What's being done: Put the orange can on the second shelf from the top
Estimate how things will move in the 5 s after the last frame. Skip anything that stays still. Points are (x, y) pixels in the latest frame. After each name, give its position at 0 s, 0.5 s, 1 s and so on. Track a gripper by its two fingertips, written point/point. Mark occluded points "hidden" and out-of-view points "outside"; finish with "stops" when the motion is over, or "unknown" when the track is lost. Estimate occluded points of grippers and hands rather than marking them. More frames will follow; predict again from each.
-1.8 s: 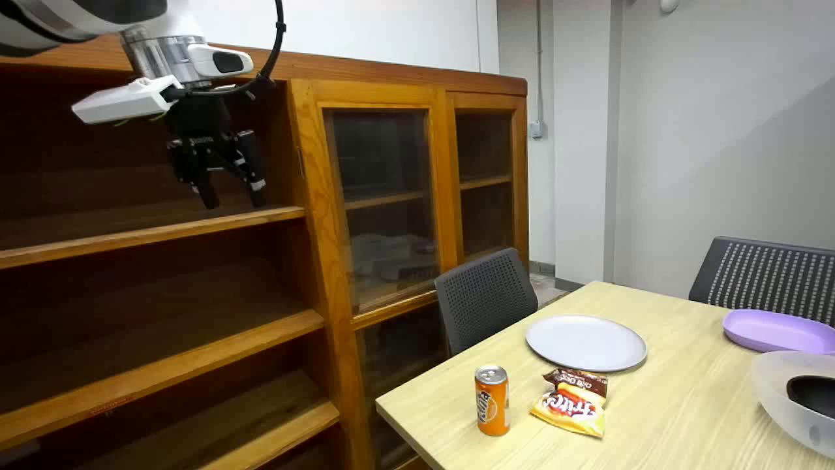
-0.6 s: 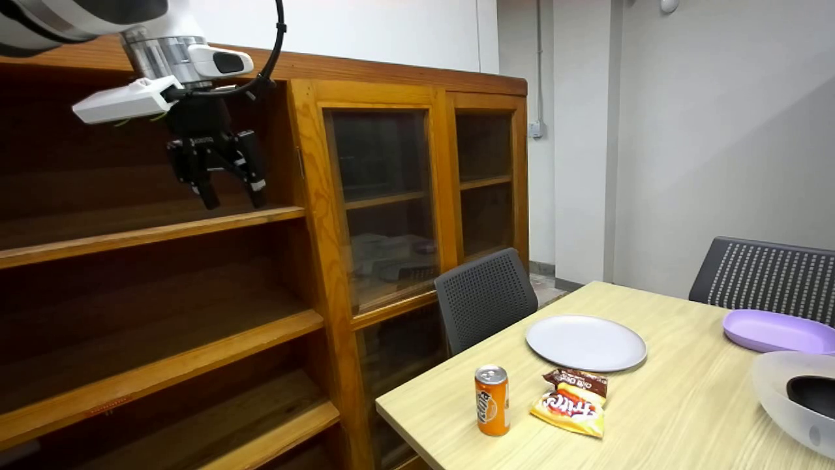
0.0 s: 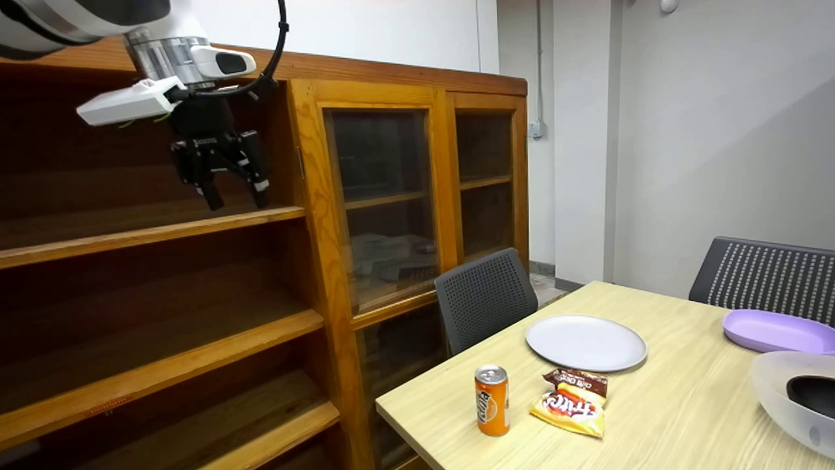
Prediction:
gripper: (264, 206)/(220, 208) (284, 211)/(243, 212) (308, 230)/(268, 229) (337, 249)/(295, 249) (368, 259)/(327, 258) (373, 265)/(334, 262) (398, 269)/(357, 271) (430, 286)/(388, 286) (444, 304)/(402, 298) (457, 324)/(413, 315) (472, 341)/(428, 328)

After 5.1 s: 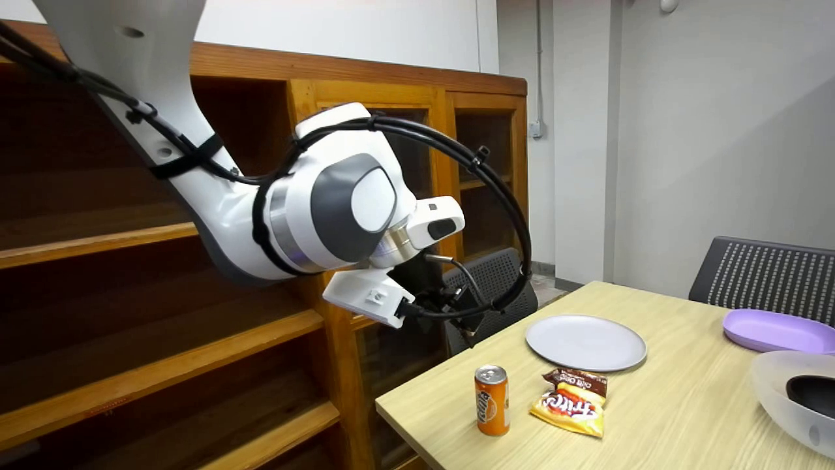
orange soda can: (492, 401) (492, 401) (492, 401) (492, 401) (492, 401) (492, 401) (492, 401) (494, 401) (493, 399) (489, 394) (483, 376)
gripper: (473, 343)/(429, 329) (484, 351)/(441, 336) (504, 360)/(460, 344) (501, 367)/(460, 352) (502, 379)/(462, 363) (506, 387)/(466, 370) (511, 393)/(471, 374) (512, 394)/(477, 378) (510, 393)/(486, 378) (504, 389)/(480, 374) (500, 370)/(475, 359)

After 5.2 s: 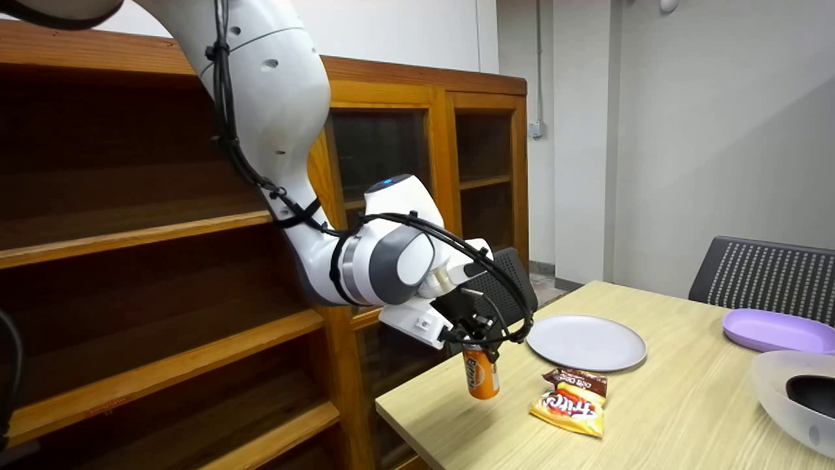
orange soda can: (480, 367) (455, 346) (430, 333) (404, 322) (381, 315) (357, 309) (335, 305) (318, 305) (305, 305) (295, 304) (286, 303)
gripper: (495, 359)/(470, 350) (470, 338)/(446, 331) (445, 322)/(422, 318) (419, 311)/(396, 309) (396, 302)/(373, 302) (369, 296)/(347, 297) (349, 291)/(326, 293) (331, 290)/(308, 294) (317, 291)/(294, 295) (306, 290)/(282, 294) (298, 289)/(274, 295)

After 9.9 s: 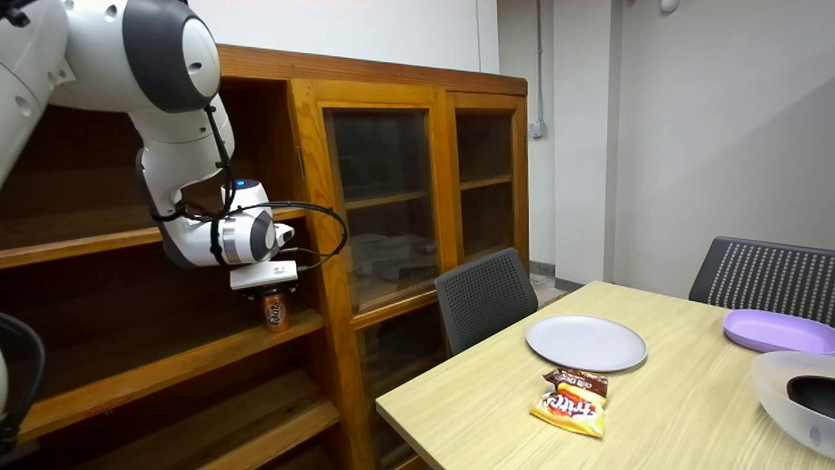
gripper: (291, 295)/(262, 302) (293, 293)/(259, 301) (292, 294)/(258, 302) (287, 295)/(251, 303) (283, 296)/(245, 304) (293, 296)/(253, 305) (306, 294)/(266, 303) (320, 292)/(281, 301) (348, 292)/(309, 299) (383, 295)/(344, 297) (402, 295)/(364, 295)

